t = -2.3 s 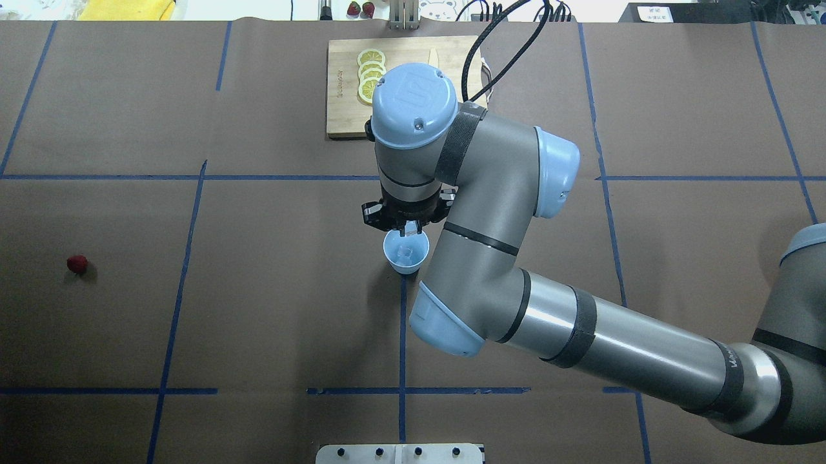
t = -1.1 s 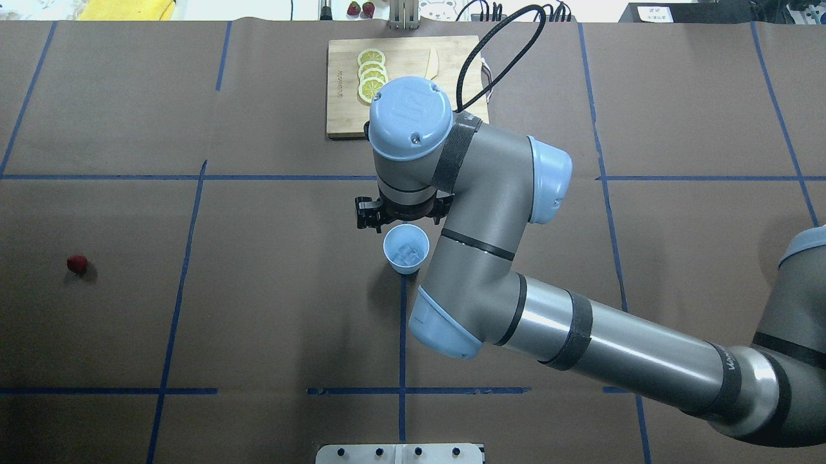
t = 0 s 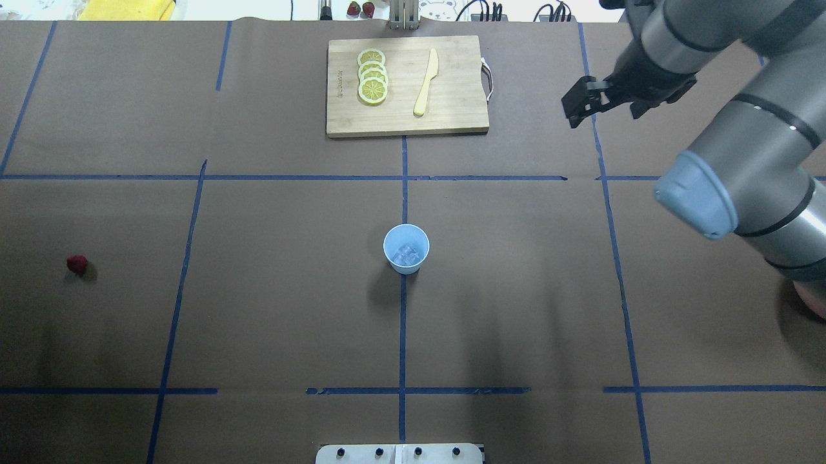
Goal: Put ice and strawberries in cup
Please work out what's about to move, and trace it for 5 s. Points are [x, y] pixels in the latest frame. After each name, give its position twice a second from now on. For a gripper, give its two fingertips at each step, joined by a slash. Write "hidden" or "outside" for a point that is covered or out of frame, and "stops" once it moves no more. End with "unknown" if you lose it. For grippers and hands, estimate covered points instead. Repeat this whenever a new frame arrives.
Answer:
red strawberry: [77, 264] [77, 264] [77, 264] [77, 264] [77, 264] [78, 265] [79, 266] [93, 255] [146, 225] [255, 202] [352, 213]
robot's left gripper: outside outside/[26, 233] [28, 256]/[78, 252] [47, 256]/[96, 252] [54, 257]/[98, 253] [61, 259]/[98, 257] [74, 260]/[90, 259] [83, 256]/[99, 254] [147, 215]/[164, 212] [263, 203]/[280, 197] [353, 208]/[369, 202]
robot's right gripper: [574, 123]/[631, 114] [695, 105]/[749, 90] [762, 104]/[814, 91] [779, 107]/outside [781, 108]/outside [781, 109]/outside [781, 110]/outside [783, 112]/outside [816, 120]/outside outside outside

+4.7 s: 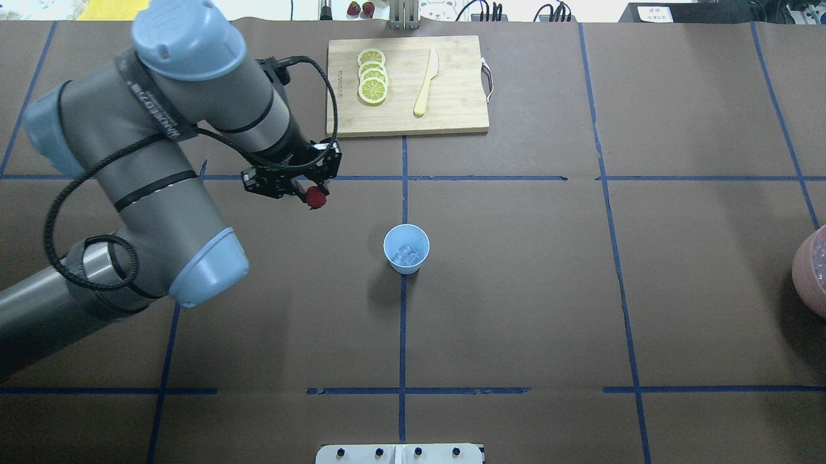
red strawberry: [315, 197] [375, 222] [392, 229] [407, 234] [405, 242] [401, 249] stops
robot's left gripper: [304, 198]/[321, 192] [367, 219]/[384, 213] [396, 229]/[411, 223] [397, 233]/[412, 228] [380, 241]/[419, 226] [341, 243]/[396, 228] [226, 182]/[289, 181] [52, 103]/[120, 114] outside outside outside

